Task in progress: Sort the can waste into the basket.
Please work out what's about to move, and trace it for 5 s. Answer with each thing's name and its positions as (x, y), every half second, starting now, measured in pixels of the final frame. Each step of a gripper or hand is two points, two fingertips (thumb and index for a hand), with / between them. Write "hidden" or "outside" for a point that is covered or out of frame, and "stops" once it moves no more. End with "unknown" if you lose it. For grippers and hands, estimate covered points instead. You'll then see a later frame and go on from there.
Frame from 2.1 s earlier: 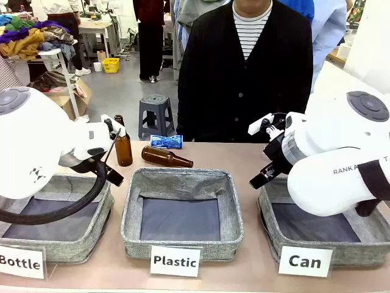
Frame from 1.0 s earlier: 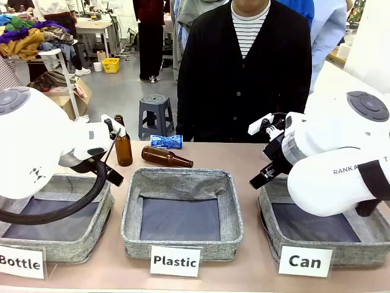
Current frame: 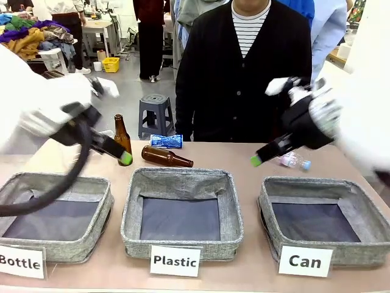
brown glass bottle: (166, 157) (166, 157) (166, 157) (166, 158) (166, 157) (165, 141) (158, 109) (101, 151) (79, 195) (77, 212) (79, 214)
left gripper: (129, 162)/(130, 156) outside outside outside outside outside outside (36, 120)/(26, 111) (27, 120)/(18, 112) outside outside
human hand: outside (213, 109)/(212, 115) (192, 123)/(186, 133) (174, 147)/(164, 160) (171, 149)/(163, 164) (169, 134)/(159, 149) (162, 100)/(149, 116) (115, 153)/(86, 156) (96, 197)/(67, 192) (101, 200)/(75, 197) (147, 162)/(132, 163)

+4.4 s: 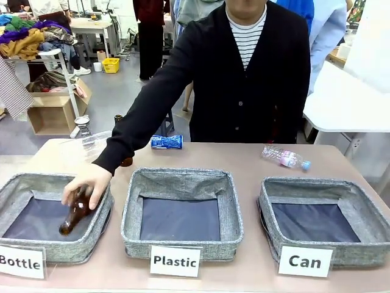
dented black soda can: (85, 131) (85, 131) (85, 131) (85, 131) (85, 131) (85, 131) (85, 131) (85, 131) (85, 131) (79, 126) (73, 121)
left gripper: outside outside outside (36, 118)/(41, 102) (54, 120)/(59, 107) (62, 126)/(66, 114) (72, 130)/(75, 118) (79, 130)/(81, 119) (86, 130)/(87, 120) (82, 125)/(83, 116) (78, 120)/(78, 112)
human hand: (92, 208)/(64, 203) (138, 170)/(120, 170) (183, 132)/(176, 136) outside outside outside outside outside (213, 96)/(213, 104) (171, 121)/(158, 118) (129, 145)/(104, 132)

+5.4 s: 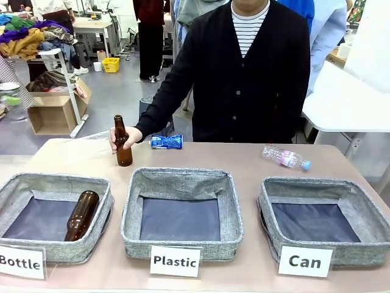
brown glass bottle: (122, 142) (122, 139) (111, 144) (81, 159) (57, 177) (55, 202) (53, 217) stops
dented black soda can: (13, 101) hidden hidden hidden hidden hidden hidden (115, 113) (203, 125) (295, 150) (320, 183)
left gripper: (19, 101)/(16, 92) outside outside outside outside outside outside (125, 120)/(119, 99) (216, 130)/(208, 108) (310, 154)/(300, 134) (336, 189)/(325, 169)
human hand: (125, 148)/(113, 139) (128, 147)/(112, 135) (120, 152)/(100, 140) (95, 167)/(69, 156) (74, 180)/(46, 171) (72, 182)/(49, 179) (108, 151)/(94, 155) (179, 113)/(176, 121) outside outside outside

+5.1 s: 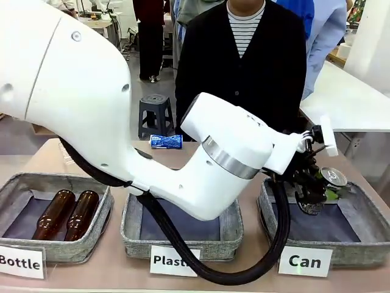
dented black soda can: (321, 190) (323, 183) (300, 215) (300, 213) (299, 210) stops
small plastic bottle with blue cap: hidden hidden hidden hidden (286, 157) (285, 156) (255, 148) (212, 156) (162, 191) (150, 215) (152, 214)
left gripper: (337, 197)/(327, 176) (339, 189)/(329, 170) (340, 199)/(330, 162) (266, 151)/(253, 132) (192, 103)/(176, 102) (75, 92)/(78, 110) (26, 111)/(41, 135) (10, 121)/(29, 147) (8, 118)/(27, 143) (61, 77)/(66, 106) (57, 84)/(59, 110)
right gripper: outside outside outside outside outside (353, 106)/(352, 129) (351, 102)/(348, 126) stops
human hand: outside outside outside outside (295, 158)/(282, 164) (294, 156)/(281, 163) (260, 143)/(248, 155) (219, 147)/(201, 157) (176, 180)/(146, 178) (161, 177)/(134, 180) (187, 125)/(180, 133)

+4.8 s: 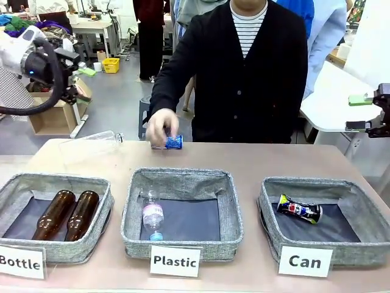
large clear plastic bottle: (90, 147) (90, 147) (90, 147) (90, 147) (90, 147) (90, 147) (90, 147) (91, 145) (94, 141) (96, 137) (125, 149)
left gripper: (94, 73)/(91, 100) (1, 100)/(11, 126) (77, 81)/(71, 101) (139, 101)/(126, 104) (148, 109)/(137, 108) (153, 114)/(143, 111) outside outside outside (12, 76)/(2, 84) (17, 77)/(6, 81)
human hand: (174, 136)/(162, 145) (207, 109)/(207, 115) outside outside outside (185, 134)/(176, 136) (157, 118)/(148, 123) (136, 113)/(124, 116) (124, 121)/(106, 120) (113, 130)/(88, 123) (140, 143)/(108, 139)

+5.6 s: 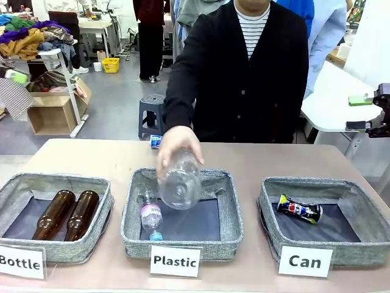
large clear plastic bottle: (180, 178) (172, 195) (163, 213) stops
left gripper: (28, 79)/(13, 76) (42, 81)/(29, 76) (55, 82)/(46, 77) (29, 113)/(38, 106) (81, 110)/(88, 98) (132, 118)/(137, 110) (158, 129)/(161, 121) (165, 136)/(168, 126) (164, 142)/(167, 131) (164, 147)/(166, 135) (163, 153)/(166, 140)
human hand: (202, 163)/(163, 168) (203, 141)/(177, 145) (203, 119)/(191, 122) (205, 108)/(203, 113) outside outside outside outside outside outside outside

